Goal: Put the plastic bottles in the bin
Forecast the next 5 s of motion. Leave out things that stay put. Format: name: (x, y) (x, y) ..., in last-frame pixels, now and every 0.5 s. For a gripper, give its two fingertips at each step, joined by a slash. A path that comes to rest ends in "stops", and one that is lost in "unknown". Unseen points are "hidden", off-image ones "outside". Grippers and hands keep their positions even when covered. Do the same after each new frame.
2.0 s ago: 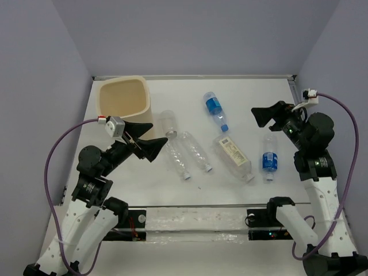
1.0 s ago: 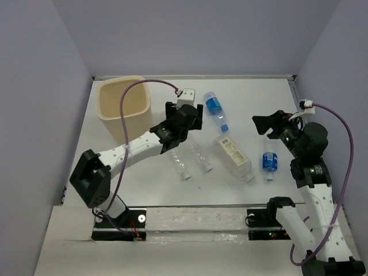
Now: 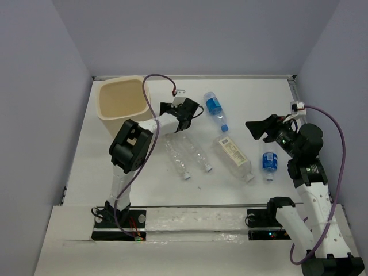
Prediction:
short clear wide-mouth bottle: hidden (171, 122) (179, 106) (161, 70) hidden hidden hidden hidden hidden hidden hidden
clear bottle with white cap: (177, 157) (177, 157) (177, 157) (177, 157) (177, 157) (177, 157) (177, 157) (178, 156) (161, 127) (133, 79) (135, 72)
robot's left gripper: (160, 118)/(176, 118) (164, 118)/(177, 118) (172, 100)/(186, 99) (119, 55)/(138, 48) (107, 84)/(123, 78) (104, 89)/(124, 81) (101, 89)/(123, 84) (109, 119)/(131, 120) (105, 126)/(126, 126) (100, 129)/(120, 126) (99, 131)/(119, 126)
robot's right gripper: (246, 122)/(257, 122) (245, 122)/(256, 122) (243, 122)/(253, 122) (215, 131)/(224, 128) (178, 143)/(192, 135) (168, 146)/(183, 137) (166, 148)/(179, 141) (165, 148)/(174, 142) (166, 116)/(178, 109) (119, 68)/(133, 59) (122, 62)/(134, 56)

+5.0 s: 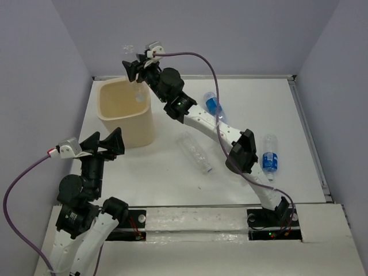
clear bottle with white cap: (135, 72) (129, 87) hidden hidden hidden (125, 113) (125, 113) (125, 113) (125, 113) hidden hidden
clear bottle with white cap: (195, 151) (195, 151) (195, 151) (195, 151) (195, 151) (195, 148) (190, 126) (129, 98) (118, 103) hidden hidden
robot's left gripper: (99, 131)/(119, 126) (101, 129)/(122, 125) (142, 121)/(159, 122) (180, 143)/(199, 142) (179, 140)/(197, 136) (182, 139)/(195, 135) (181, 112)/(196, 108) (80, 73)/(96, 60) (74, 82)/(88, 71) (79, 82)/(99, 68) (122, 87)/(143, 87)
robot's right gripper: (122, 62)/(134, 56) (118, 82)/(132, 72) (168, 79)/(183, 71) (205, 126)/(221, 121) (213, 134)/(229, 128) (211, 138)/(226, 132) (216, 133)/(232, 128) (210, 134)/(224, 127) (205, 136)/(218, 127) (203, 125)/(221, 119) (214, 107)/(232, 104)

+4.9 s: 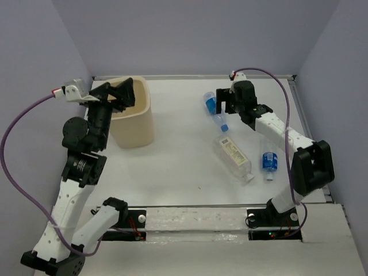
blue-label bottle with blue cap: (216, 110) (216, 110) (216, 110) (220, 85) (191, 120) (190, 125) (160, 105) (98, 80) (113, 93) stops
robot's left gripper: (112, 82)/(133, 78) (159, 128)/(172, 137) (158, 129)/(172, 137) (161, 125)/(175, 130) (170, 112)/(183, 111) (179, 109)/(194, 107) (162, 95)/(174, 93) (72, 64)/(85, 53) (92, 84)/(111, 73) (96, 87)/(117, 77) (108, 94)/(129, 87)
robot's right gripper: (215, 106)/(233, 103) (210, 114)/(226, 111) (212, 115)/(223, 113) (214, 93)/(225, 90) (189, 130)/(197, 124) (186, 136)/(192, 129) (189, 138)/(197, 127) (208, 131)/(223, 124) (236, 125)/(257, 127) (258, 139)/(278, 147) (264, 143)/(281, 153)

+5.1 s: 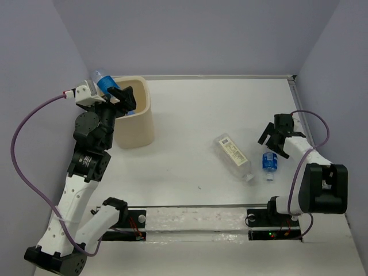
blue-label bottle with blue cap: (112, 91) (111, 91) (111, 91) (111, 91) (111, 91) (113, 93) (118, 89) (125, 89) (129, 93) (130, 98) (130, 100)
blue-label bottle with white cap: (270, 157) (258, 144) (230, 119) (196, 132) (180, 128) (114, 80) (114, 95) (124, 100) hidden hidden hidden
robot's left gripper: (109, 94)/(130, 87) (128, 94)/(148, 91) (173, 107)/(186, 109) (184, 114)/(197, 116) (174, 108)/(185, 108) (89, 63)/(103, 54) (96, 86)/(110, 79) (106, 84)/(120, 80) (125, 88)/(146, 86) (135, 87)/(158, 86) (162, 115)/(180, 118)
robot's right gripper: (264, 144)/(281, 154) (273, 135)/(283, 140) (218, 116)/(224, 113) (185, 131)/(188, 126) (182, 134)/(189, 124) (195, 144)/(203, 130) (197, 146)/(205, 133) (196, 145)/(205, 132) (196, 144)/(206, 132) (207, 139)/(224, 133) (227, 150)/(247, 149)

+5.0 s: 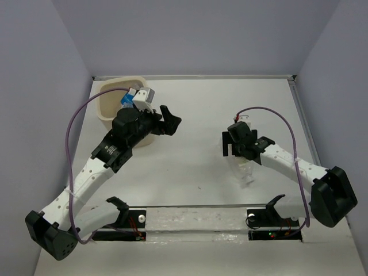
large clear bottle with cream label: (237, 159) (235, 152) (215, 142) (205, 143) (197, 144) (190, 135) (126, 73) (108, 84) (117, 94) (122, 94) (122, 94)
robot's left gripper: (162, 115)/(180, 118) (171, 129)/(186, 131) (186, 130)/(199, 131) (191, 133)/(204, 133) (187, 133)/(201, 130) (181, 123)/(195, 121) (100, 51)/(120, 40) (79, 79)/(99, 68) (105, 82)/(126, 77) (111, 91)/(133, 87) (97, 74)/(122, 66)
robot's right gripper: (227, 150)/(247, 149) (226, 148)/(240, 147) (204, 141)/(216, 136) (198, 143)/(208, 138) (188, 151)/(198, 144) (186, 150)/(200, 139) (195, 151)/(209, 139) stops

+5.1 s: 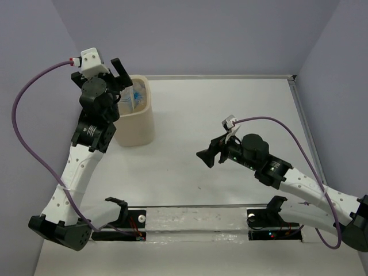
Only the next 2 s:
robot's left gripper: (97, 75)/(121, 67) (106, 80)/(128, 72) (109, 76)/(131, 68) (110, 70)/(133, 64) (97, 81)/(120, 78)
robot's right gripper: (196, 152)/(210, 141) (197, 150)/(212, 139) (198, 150)/(213, 139) (197, 148)/(212, 138) (204, 140)/(220, 131)

